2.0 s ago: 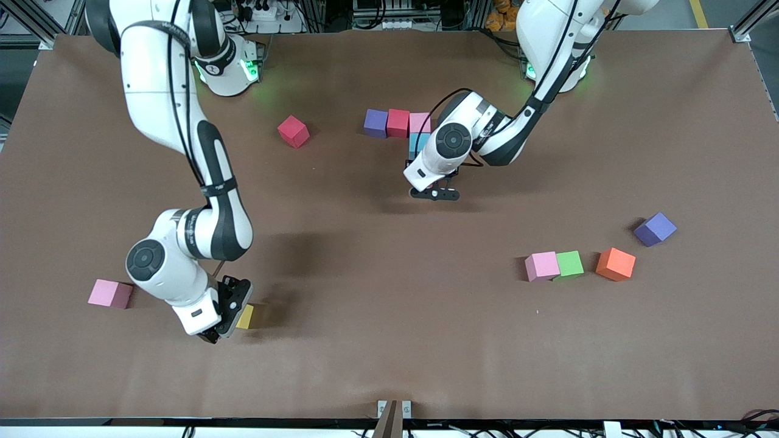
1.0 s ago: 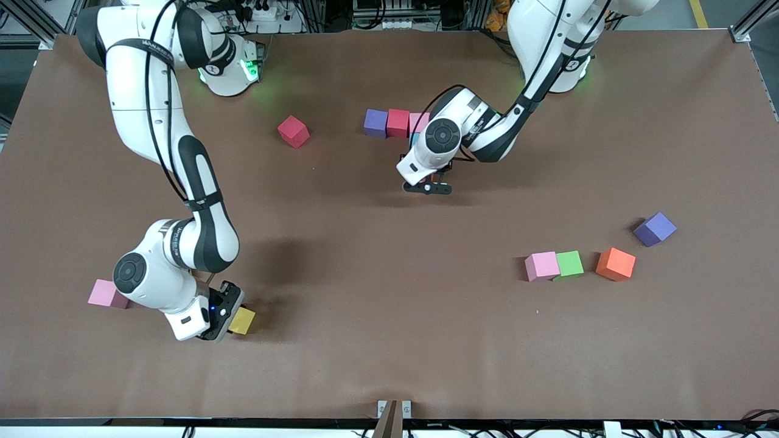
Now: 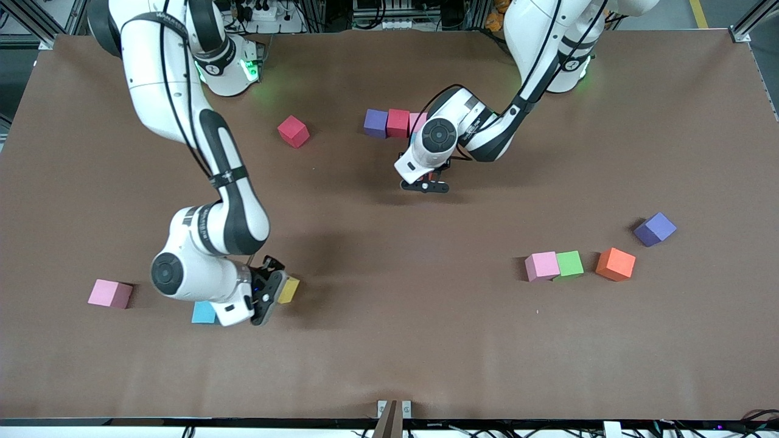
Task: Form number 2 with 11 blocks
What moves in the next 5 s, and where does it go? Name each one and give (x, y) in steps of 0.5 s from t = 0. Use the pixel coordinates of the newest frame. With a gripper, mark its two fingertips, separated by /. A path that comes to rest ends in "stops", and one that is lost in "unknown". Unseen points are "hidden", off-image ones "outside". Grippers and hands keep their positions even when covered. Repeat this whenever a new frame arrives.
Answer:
yellow block: (285, 290) (313, 261) (334, 238) (344, 224) (354, 209) (367, 194) (383, 181) (388, 175) (392, 171) (396, 167) (398, 167)
robot's left gripper: (410, 165)/(429, 167) (409, 166)/(428, 167) (408, 165)/(426, 167) (401, 162)/(430, 165) (402, 159)/(432, 164) (415, 156)/(446, 161) (453, 167)/(488, 168) (496, 187)/(532, 184) (529, 202)/(562, 194) (545, 209)/(577, 198) (554, 217)/(584, 205)
robot's right gripper: (278, 296)/(286, 278) (310, 271)/(317, 252) (329, 244)/(335, 225) (340, 231)/(345, 213) (341, 218)/(346, 201) (364, 199)/(370, 183) (380, 185)/(385, 169) (386, 181)/(390, 165) (392, 175)/(396, 160) (397, 173)/(400, 158) (398, 174)/(402, 159)

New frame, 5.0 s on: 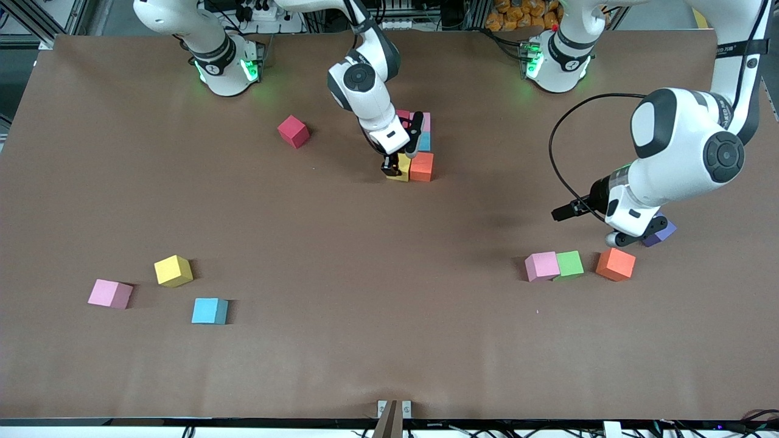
pink block: (542, 266) (542, 266) (542, 266) (542, 266) (542, 266) (542, 266) (542, 266) (541, 266) (528, 260) (493, 243) (458, 225)
yellow block: (173, 271) (173, 271) (173, 271) (173, 271) (173, 271) (173, 271) (173, 271) (173, 272) (177, 271) (191, 266) (205, 261)
robot's left gripper: (555, 217)/(584, 205) (566, 224)/(595, 210) (556, 249)/(587, 237) (560, 260)/(597, 265) (557, 254)/(584, 282) (549, 252)/(562, 285) (544, 248)/(554, 280) (541, 246)/(551, 277) (531, 250)/(539, 276) (498, 247)/(500, 268) (445, 212)/(446, 232)
robot's right gripper: (398, 174)/(402, 159) (394, 180)/(402, 155) (385, 181)/(394, 153) (339, 207)/(354, 177) (249, 256)/(269, 227) (182, 267)/(209, 243) (147, 280)/(177, 260) (151, 282)/(182, 267) (158, 279)/(185, 267) (183, 272)/(198, 262) (196, 267)/(210, 256)

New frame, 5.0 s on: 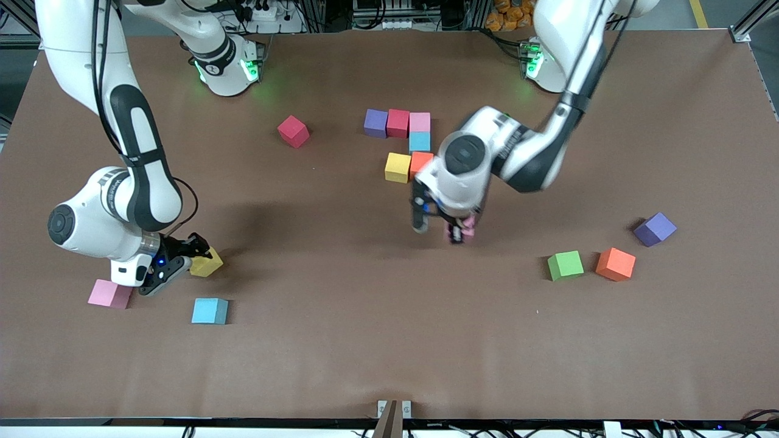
pink block: (460, 227) (427, 198) (394, 169) (380, 157) (375, 156) (372, 157) (372, 159) (374, 160) stops
yellow block: (204, 262) (219, 257) (233, 252) stops
robot's left gripper: (449, 214)/(451, 235) (406, 183)/(409, 203) (384, 160)/(387, 179) (373, 149)/(374, 167) (368, 147)/(369, 165) (365, 148)/(365, 166) (368, 150)/(368, 167) (368, 152)/(368, 169) (370, 155)/(370, 172) stops
robot's right gripper: (195, 268)/(210, 256) (209, 261)/(224, 251) (223, 257)/(239, 249) stops

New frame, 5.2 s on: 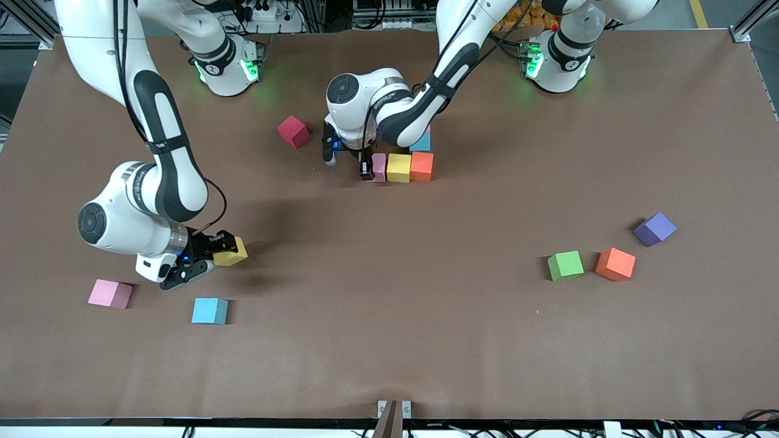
yellow block: (230, 252) (230, 252) (238, 249) (256, 242) (273, 233) (303, 223) (324, 216) (345, 209) (365, 202) (367, 195) (370, 190)
robot's left gripper: (369, 159)/(370, 176) (366, 152)/(368, 177) (362, 151)/(365, 177) (348, 143)/(352, 171) (389, 169)/(410, 197) (523, 225)/(563, 244) (577, 233)/(617, 235) (577, 241)/(614, 239) (561, 257)/(595, 255) (562, 259)/(594, 257) (561, 267)/(592, 264)
robot's right gripper: (220, 257)/(236, 249) (220, 257)/(236, 249) (224, 255)/(240, 248) (250, 244)/(267, 240) (260, 238)/(277, 235) (297, 225)/(315, 224) (329, 215)/(347, 215) (352, 204)/(371, 206) (355, 201)/(373, 203) (359, 196)/(376, 197) (360, 192)/(377, 193)

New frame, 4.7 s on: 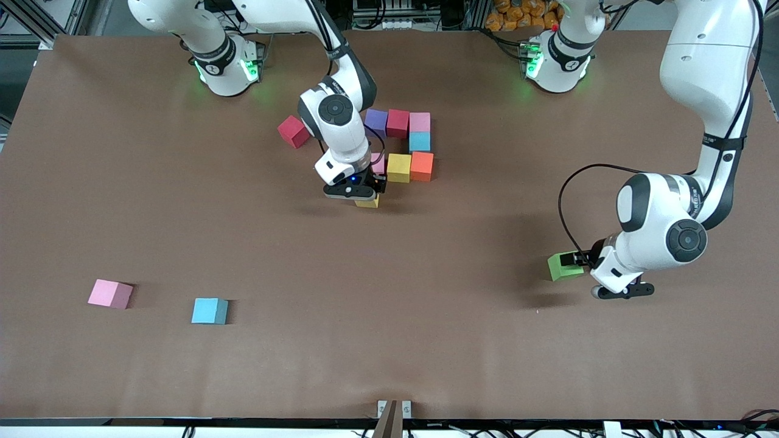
green block: (565, 265) (565, 265) (564, 265) (564, 266) (566, 266) (551, 261) (531, 253) (501, 242) (465, 229) hidden (393, 219)
robot's left gripper: (564, 262)/(597, 259) (561, 268)/(592, 264) (557, 268)/(589, 264) (553, 268)/(582, 264) (556, 270)/(578, 267) (548, 271)/(567, 270) (525, 254)/(547, 255) (489, 239)/(512, 242) (439, 229)/(461, 232) (408, 228)/(429, 230) (377, 216)/(397, 219)
robot's right gripper: (358, 195)/(375, 196) (362, 190)/(379, 192) (362, 190)/(379, 191) (363, 190)/(380, 191) (362, 189)/(380, 190) (355, 186)/(384, 189) (357, 189)/(386, 193) (325, 207)/(357, 211) (273, 240)/(308, 241) (227, 262)/(263, 261) (198, 292)/(234, 286)

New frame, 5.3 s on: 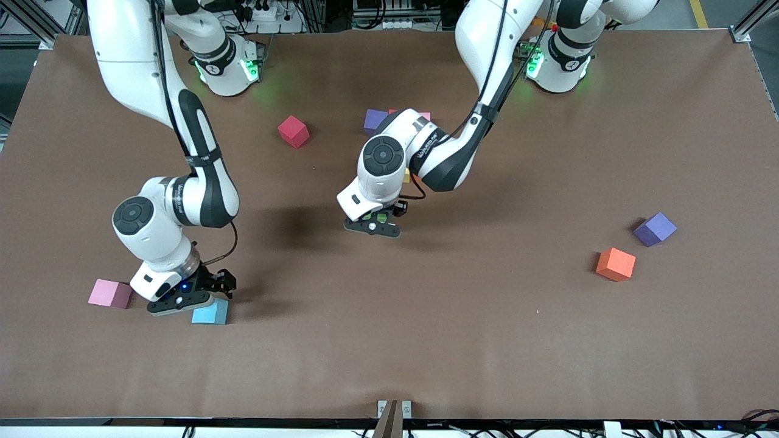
light blue block: (209, 311) (209, 311) (211, 311) (214, 313) (220, 311) (236, 306) (260, 296) (273, 290) (275, 290) (277, 288) (281, 283)
robot's left gripper: (366, 211)/(385, 214) (363, 213)/(382, 215) (362, 211)/(381, 213) (361, 209)/(380, 211) (361, 207)/(379, 209) (360, 205)/(378, 207) (361, 205)/(379, 208) (360, 204)/(378, 206) (359, 203)/(378, 206) (352, 202)/(383, 207) (351, 200)/(385, 205)
robot's right gripper: (191, 304)/(227, 297) (190, 312)/(225, 305) (191, 318)/(224, 311) (197, 317)/(230, 310) (205, 318)/(225, 313) (229, 310)/(247, 306) (252, 301)/(270, 298) (263, 296)/(281, 292) (264, 295)/(282, 291) (264, 295)/(282, 291) (273, 288)/(291, 283)

